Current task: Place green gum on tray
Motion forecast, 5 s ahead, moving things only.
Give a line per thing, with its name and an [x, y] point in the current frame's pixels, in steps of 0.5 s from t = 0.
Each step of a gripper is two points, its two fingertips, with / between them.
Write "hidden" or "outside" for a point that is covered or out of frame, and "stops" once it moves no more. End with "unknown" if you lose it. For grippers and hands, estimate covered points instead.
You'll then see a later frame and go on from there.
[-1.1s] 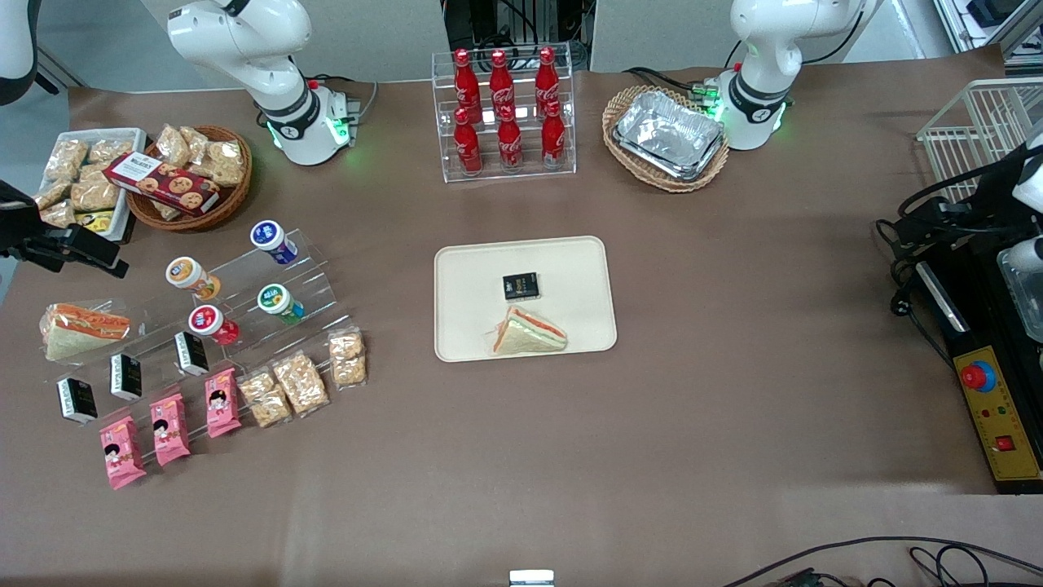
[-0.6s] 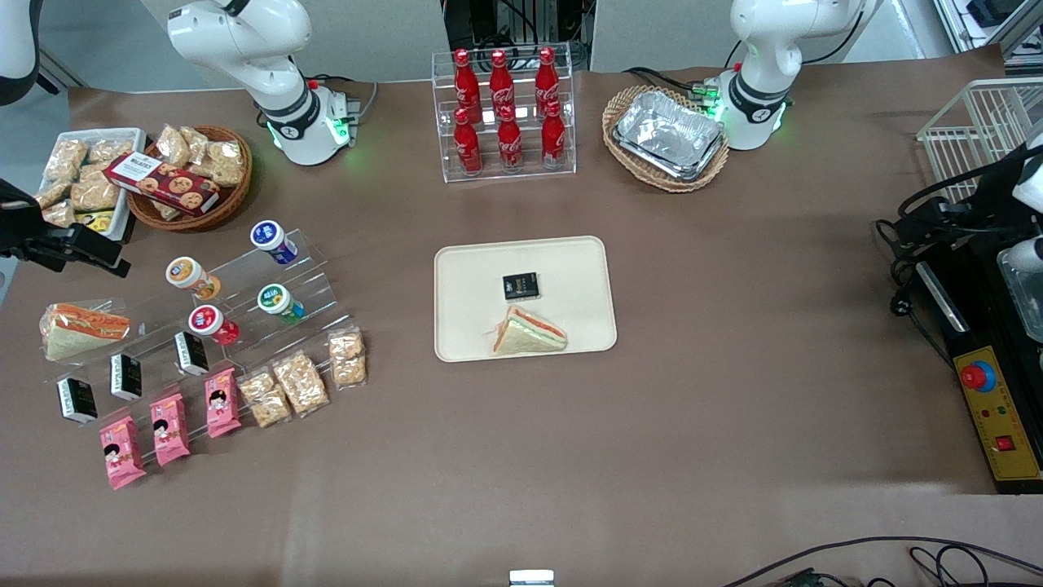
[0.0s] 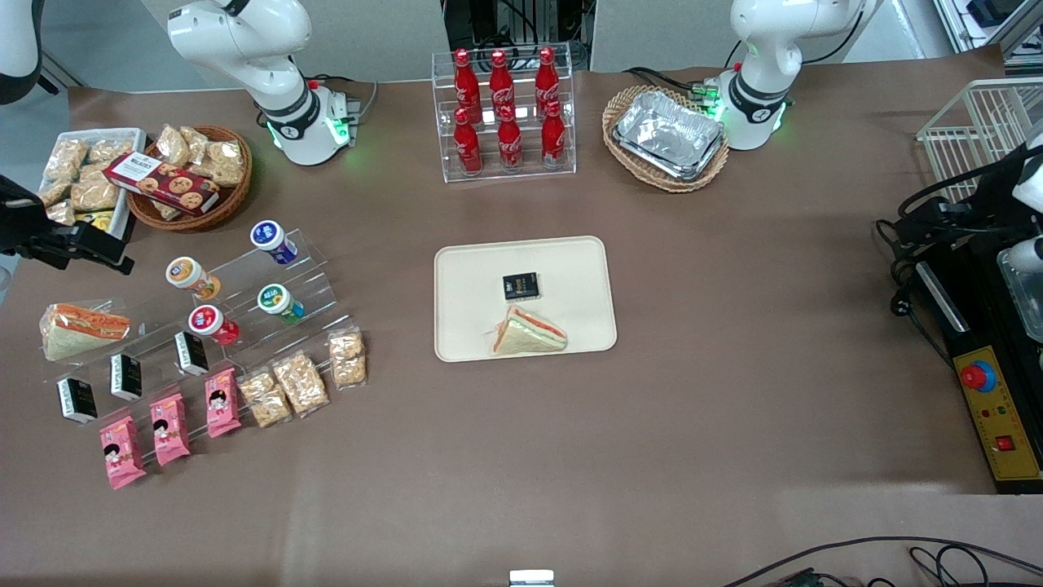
green gum bottle: [280, 302] [280, 302] [280, 302] [280, 302] [280, 302] [280, 302] [280, 302] [281, 302] [274, 296] [273, 271] [346, 242]
gripper: [72, 265]/[130, 269] [110, 258]/[167, 258] [156, 223]/[210, 218] [185, 244]/[237, 240] [223, 277]/[270, 274] [243, 300]/[288, 297] [252, 304]/[293, 301] [268, 301]/[300, 300] [267, 302]/[294, 301] [204, 257]/[237, 254] [288, 217]/[325, 215]

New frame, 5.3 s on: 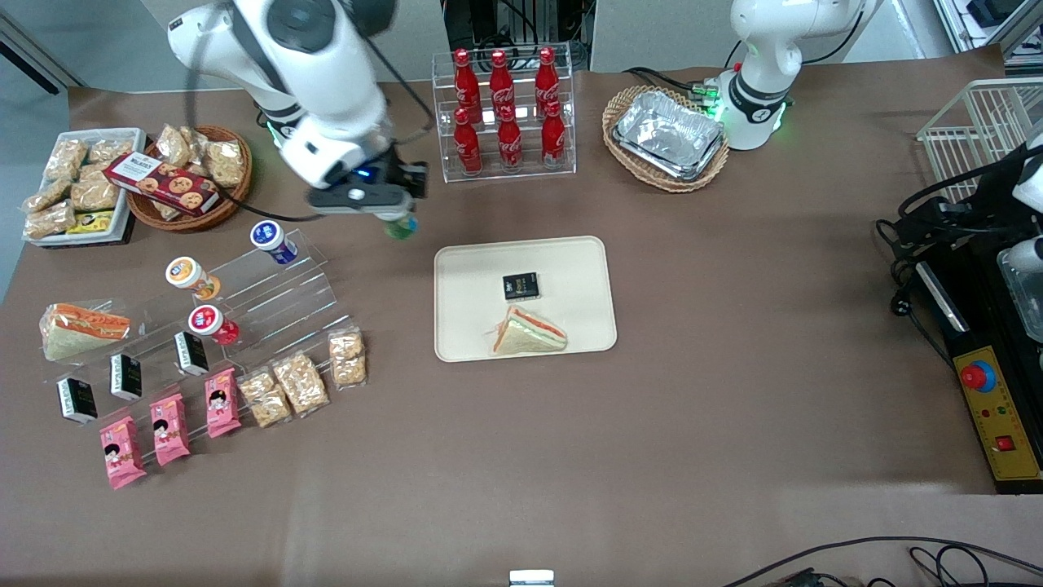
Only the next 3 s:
green gum bottle: [398, 222] hidden hidden hidden hidden [468, 267] [468, 267]
gripper: [379, 207]/[414, 206] [442, 239]/[471, 239] [454, 255]/[480, 254] [457, 263]/[483, 262] [430, 266]/[473, 267] [341, 220]/[398, 225] [179, 246]/[238, 250]

